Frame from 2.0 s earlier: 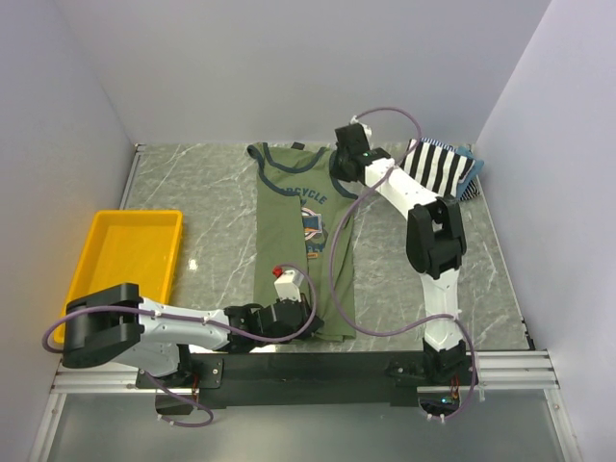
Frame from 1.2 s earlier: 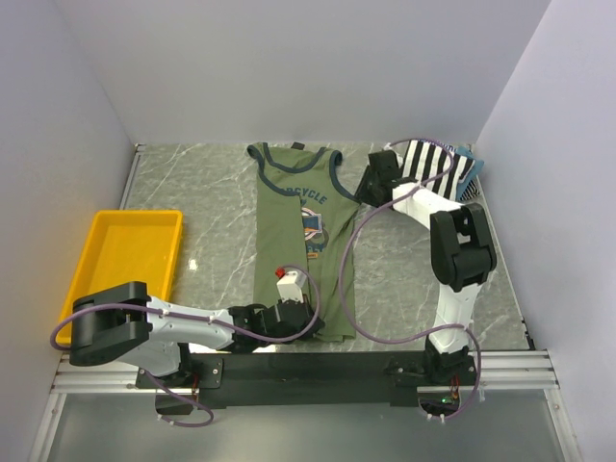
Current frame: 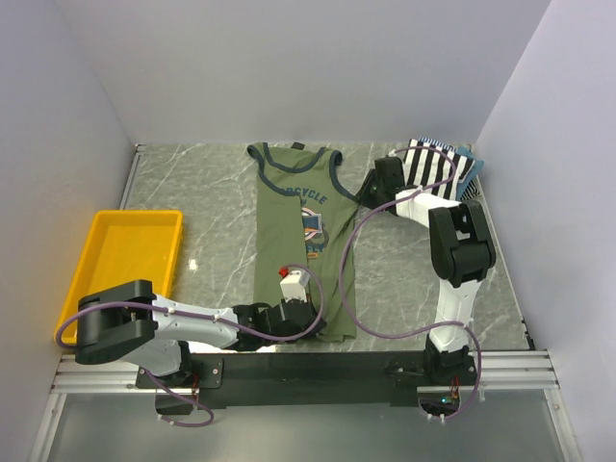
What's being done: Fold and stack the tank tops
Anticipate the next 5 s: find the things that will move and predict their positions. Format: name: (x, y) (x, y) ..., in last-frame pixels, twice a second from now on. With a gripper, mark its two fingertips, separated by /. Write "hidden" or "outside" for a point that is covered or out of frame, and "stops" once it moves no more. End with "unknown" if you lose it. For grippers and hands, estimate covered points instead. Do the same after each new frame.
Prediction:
robot's left gripper: (325, 322)/(325, 322) (325, 323)/(325, 323) (326, 322)/(326, 322) (321, 323)/(321, 323) (314, 325)/(314, 325) (309, 327)/(309, 327) (306, 329)/(306, 329) (297, 329)/(306, 327) (263, 310)/(275, 304) (244, 322)/(258, 313) (249, 336)/(263, 328)
robot's right gripper: (355, 199)/(363, 203) (358, 200)/(358, 200) (358, 187)/(358, 187) (332, 182)/(332, 182) (314, 184)/(314, 184) (306, 187)/(306, 187) (300, 188)/(300, 188) (289, 187)/(301, 189) (315, 186)/(329, 189) (339, 279)/(352, 282) (334, 315)/(349, 318)

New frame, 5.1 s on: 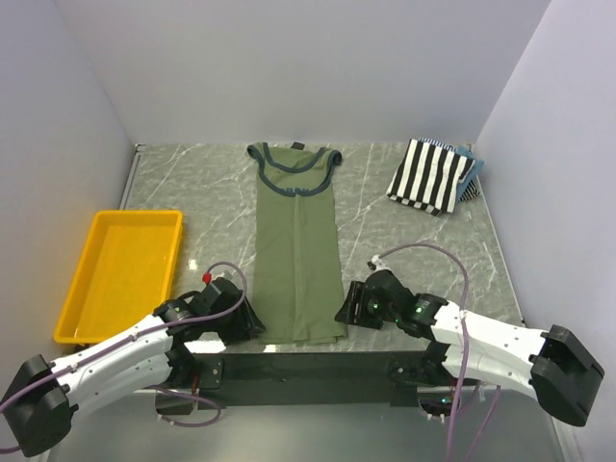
olive green tank top: (297, 244) (297, 244) (297, 246) (297, 259) (295, 269) (295, 246) (295, 231) stops
robot's left gripper: (249, 336)/(263, 328) (252, 338)/(263, 331) (262, 336)/(262, 336) (261, 360)/(261, 360) (262, 361)/(262, 361) (263, 289)/(263, 289) (258, 238)/(258, 238) (260, 223)/(266, 219) (256, 206)/(257, 206) (262, 234)/(262, 234) (266, 221)/(270, 218)
robot's right gripper: (335, 318)/(351, 321) (326, 332)/(342, 335) (331, 339)/(333, 339) (336, 361)/(336, 361) (331, 363)/(331, 363) (329, 300)/(329, 300) (322, 239)/(322, 239) (316, 217)/(327, 219) (320, 208)/(329, 210) (310, 225)/(316, 225) (305, 216)/(314, 217)

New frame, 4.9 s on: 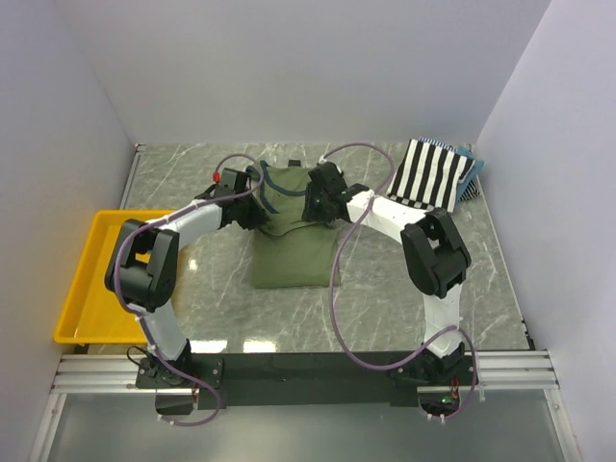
robot's left gripper: (265, 222)/(269, 219) (259, 226)/(264, 222) (255, 217)/(260, 214) (257, 217)/(261, 215) (258, 224)/(266, 221) (262, 235)/(271, 231) (267, 226)/(274, 223) stops
robot's right gripper: (304, 217)/(312, 218) (309, 217)/(319, 218) (312, 220)/(321, 221) (314, 220)/(325, 221) (321, 218)/(322, 218) (324, 213)/(324, 213) (325, 215)/(325, 215) stops

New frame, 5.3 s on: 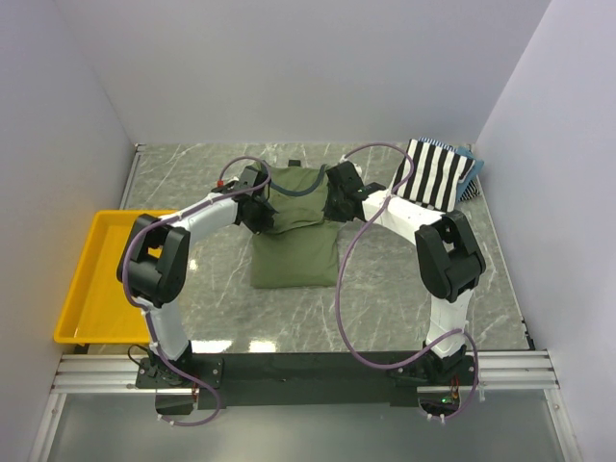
robot's left gripper: (271, 227)/(271, 227) (267, 228)/(273, 221) (266, 233)/(271, 227) (267, 233)/(272, 227) (265, 236)/(271, 230) (268, 233)/(270, 230) (269, 230)/(269, 230) (269, 224)/(269, 224) (271, 215)/(271, 215) stops
robot's right gripper: (329, 218)/(329, 218) (330, 218)/(330, 218) (330, 218)/(330, 218) (331, 220)/(331, 220) (331, 219)/(331, 219) (331, 219)/(331, 219) (331, 220)/(331, 220) (329, 220)/(334, 221) (329, 219)/(334, 220) (330, 223)/(335, 224) (342, 220)/(342, 220)

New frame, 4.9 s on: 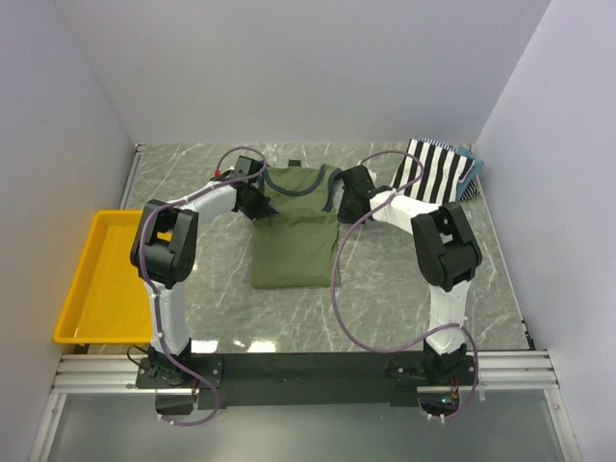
olive green tank top: (295, 226) (295, 226) (295, 226) (295, 226) (295, 226) (295, 228) (299, 254) (304, 270) (302, 251) (301, 237) (304, 224)
robot's left gripper: (268, 214)/(268, 214) (267, 199)/(272, 195) (234, 246)/(250, 232) (239, 298)/(257, 285) (248, 287)/(260, 275) (257, 279)/(257, 279) (262, 296)/(262, 296) (257, 325)/(257, 325) (250, 248)/(250, 248) (259, 201)/(259, 201) (266, 189)/(275, 179)
robot's right gripper: (342, 220)/(342, 221) (340, 215)/(347, 217) (328, 254)/(342, 256) (327, 288)/(344, 292) (327, 278)/(341, 284) (332, 279)/(333, 280) (331, 297)/(331, 297) (337, 339)/(337, 339) (340, 260)/(340, 260) (343, 217)/(343, 217) (344, 200)/(354, 206)

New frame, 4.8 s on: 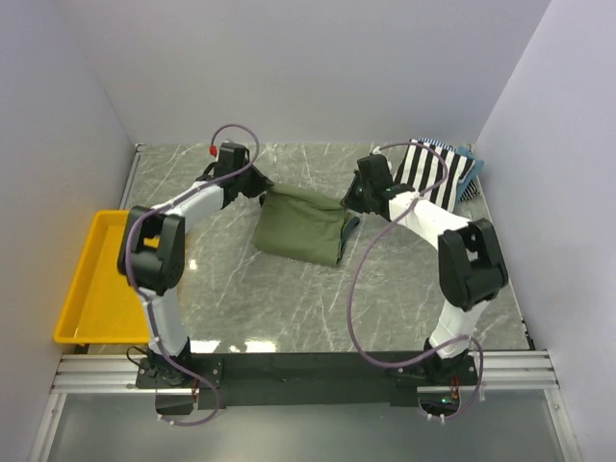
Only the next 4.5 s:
olive green tank top: (303, 225) (304, 223) (304, 223) (306, 223) (313, 222) (321, 226) stops
robot's left gripper: (269, 184)/(271, 183) (253, 173)/(260, 165) (244, 236)/(254, 228) (248, 242)/(255, 236) (276, 253)/(281, 250) (293, 267)/(302, 263) (299, 250)/(315, 248) (295, 253)/(311, 254) (299, 255)/(314, 257) (302, 256)/(317, 256)
robot's right gripper: (343, 203)/(344, 204) (349, 192)/(362, 198) (344, 223)/(357, 228) (345, 232)/(358, 238) (341, 211)/(353, 215) (362, 187)/(380, 196) (361, 231)/(378, 242) (355, 229)/(369, 241) (333, 243)/(345, 256) (334, 242)/(336, 244)

